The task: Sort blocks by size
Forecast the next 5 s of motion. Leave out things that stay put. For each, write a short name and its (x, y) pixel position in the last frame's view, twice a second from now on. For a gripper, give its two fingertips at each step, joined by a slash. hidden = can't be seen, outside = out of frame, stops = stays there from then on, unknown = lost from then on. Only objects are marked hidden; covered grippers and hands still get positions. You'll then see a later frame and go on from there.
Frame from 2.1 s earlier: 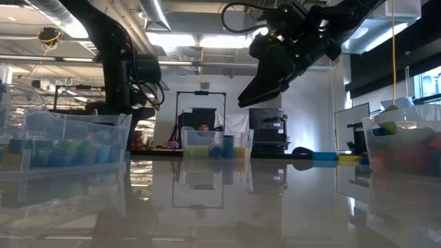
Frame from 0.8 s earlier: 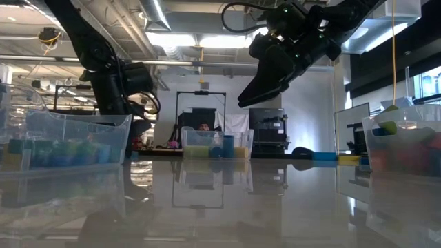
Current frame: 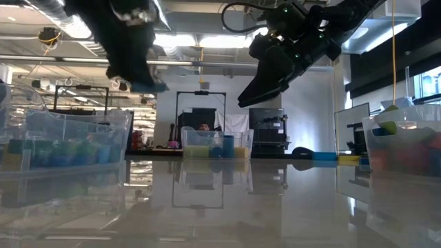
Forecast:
teal rectangular block: (148, 87) (90, 49) (61, 125) (55, 140) stops
robot's left gripper: (149, 92)/(152, 89) (99, 57)/(95, 45) (67, 95)/(64, 84) (99, 92)/(100, 82) (108, 100)/(118, 101) (99, 126)/(101, 127) (87, 140)/(87, 140) (87, 149)/(87, 149) (107, 150)/(107, 150) (120, 149)/(120, 149) (131, 130)/(130, 131)

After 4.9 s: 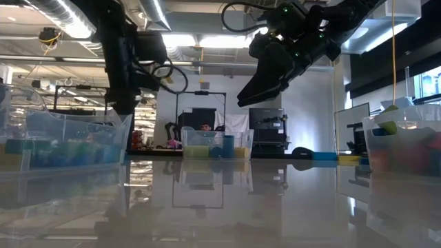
long blue block: (115, 156) (115, 156) (115, 156) (117, 155) (118, 154) (116, 139) (121, 92) (99, 75) (86, 109) (79, 123) (73, 137)
robot's left gripper: (133, 129)/(133, 129) (136, 130)/(126, 134) (133, 134)/(119, 137) (127, 152)/(112, 153) (124, 157)/(114, 158) (121, 144)/(117, 145) (133, 95)/(130, 96) (114, 80)/(113, 78) (103, 77)/(100, 72) (122, 82)/(123, 81) (129, 82)/(135, 85)

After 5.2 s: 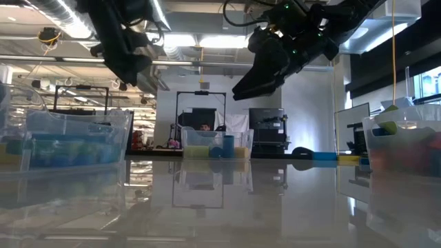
teal rectangular block: (55, 143) (55, 143) (55, 143) (55, 143) (55, 143) (53, 143) (40, 143) stops
long blue block: (70, 141) (70, 141) (70, 141) (70, 141) (70, 141) (67, 141) (48, 140) stops
long blue block: hidden hidden hidden hidden (126, 156) (132, 156) (135, 156) (135, 156) (135, 156) (135, 156) (135, 150)
clear plastic bin: (65, 136) (65, 136) (65, 136) (65, 136) (65, 136) (63, 137) (54, 139) stops
robot's left gripper: (129, 82)/(135, 84) (122, 108)/(124, 109) (118, 139)/(118, 139) (118, 149)/(118, 149) (130, 152)/(130, 152) (136, 155)/(136, 155) (137, 137)/(137, 137) (143, 127)/(142, 130) (144, 139)/(138, 143) (142, 151)/(133, 156) (136, 156)/(131, 158)
robot's right gripper: (233, 92)/(234, 98) (233, 91)/(234, 98) (233, 92)/(234, 98) (233, 92)/(234, 99) (235, 94)/(236, 101) (235, 95)/(236, 101) (236, 95)/(236, 101) (241, 97)/(240, 105) (241, 98)/(240, 105) (241, 100)/(240, 106) (238, 96)/(238, 103)

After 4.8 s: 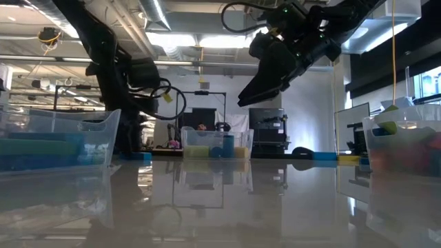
long blue block: (135, 156) (136, 138) (137, 119) (102, 77) (44, 89) (41, 131) (15, 134) stops
long blue block: (369, 161) (369, 161) (369, 161) (369, 161) (369, 161) (369, 161) (369, 161) (369, 161) (369, 161) (370, 161) (352, 152)
robot's left gripper: (139, 155)/(131, 158) (132, 157)/(131, 157) (136, 130)/(137, 128) (111, 79)/(109, 72) (43, 99)/(38, 90) (57, 121)/(51, 111) (77, 113)/(68, 98) (110, 104)/(105, 94) stops
robot's right gripper: (240, 99)/(239, 105) (237, 95)/(237, 102) (238, 96)/(237, 103) (238, 96)/(237, 103) (237, 98)/(238, 104) (252, 95)/(254, 99) (305, 91)/(311, 90) (337, 122)/(344, 118) (355, 147)/(354, 144) (372, 164)/(369, 160) (376, 166)/(373, 164)

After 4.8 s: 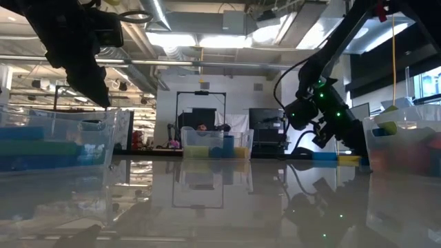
long blue block: (371, 161) (323, 139) (276, 117) (228, 94) (137, 42) (92, 90) (79, 114) (69, 134) stops
robot's left gripper: (109, 105)/(105, 94) (110, 104)/(106, 93) (110, 89)/(105, 75) (108, 68)/(102, 51) (114, 68)/(114, 51) (127, 37)/(124, 18) (132, 37)/(130, 21) (132, 53)/(131, 40) (129, 85)/(132, 76) (138, 77)/(141, 69) (139, 75)/(142, 66)
robot's right gripper: (376, 166)/(373, 163) (370, 161)/(368, 159) (331, 141)/(331, 140) (227, 86)/(228, 90) (147, 20)/(150, 30) (96, 72)/(104, 77) (100, 69)/(118, 80) (210, 40)/(219, 41) (291, 99)/(297, 94) (305, 134)/(318, 133) (312, 157)/(325, 155)

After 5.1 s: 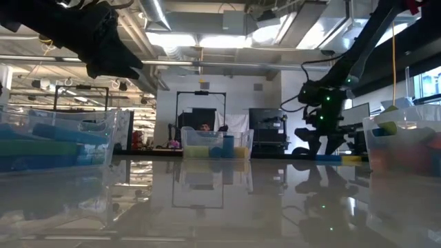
long blue block: (328, 158) (331, 158) (329, 158) (326, 157) (307, 157) (284, 158) (263, 153) (254, 127) (245, 101) (185, 58) (125, 47)
robot's right gripper: (312, 158)/(325, 157) (300, 160)/(311, 158) (299, 145)/(309, 142) (335, 156)/(347, 150) (304, 156)/(314, 154) (266, 149)/(277, 149) (267, 163)/(275, 163) (270, 147)/(274, 147) (251, 102)/(253, 106) (194, 60)/(193, 69) (125, 51)/(129, 61)

